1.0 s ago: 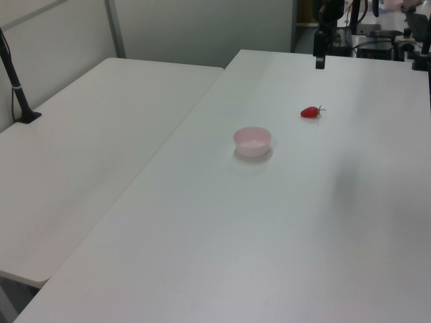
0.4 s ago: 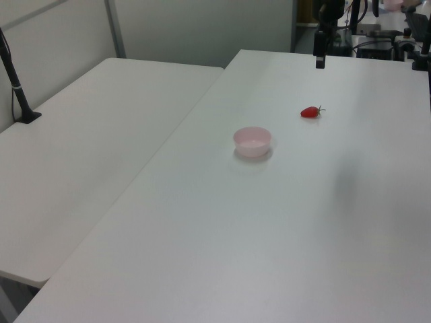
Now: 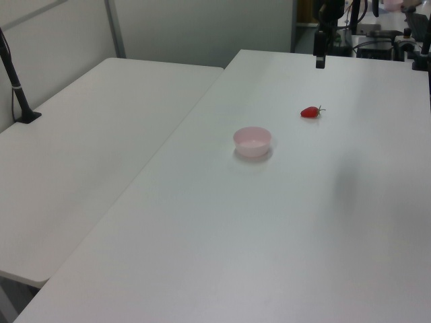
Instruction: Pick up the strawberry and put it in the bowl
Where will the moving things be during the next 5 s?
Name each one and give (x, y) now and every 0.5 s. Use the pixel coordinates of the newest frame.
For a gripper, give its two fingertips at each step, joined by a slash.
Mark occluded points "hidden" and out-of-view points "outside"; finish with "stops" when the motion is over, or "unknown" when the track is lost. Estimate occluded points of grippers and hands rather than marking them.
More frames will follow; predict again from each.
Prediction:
gripper: (328, 52)/(320, 68) (328, 51)/(320, 67) (328, 51)/(321, 67) (328, 51)/(321, 67) (328, 51)/(321, 67) (329, 51)/(321, 67) (330, 51)/(322, 67) (326, 50)/(319, 65) (318, 74)/(313, 87) (317, 98)/(313, 108) (313, 110)/(310, 119)

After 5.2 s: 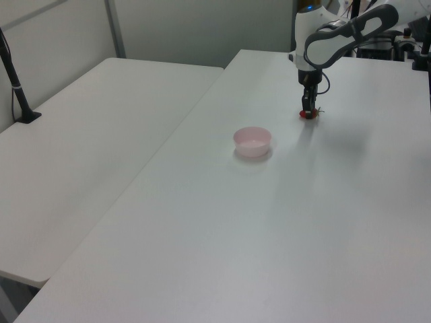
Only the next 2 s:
red strawberry: (310, 114) (287, 112) (258, 123) (254, 141) (254, 141)
gripper: (312, 112)/(309, 118) (286, 100)/(282, 106) (259, 122)/(253, 128) (264, 122)/(253, 133) (296, 81)/(284, 97)

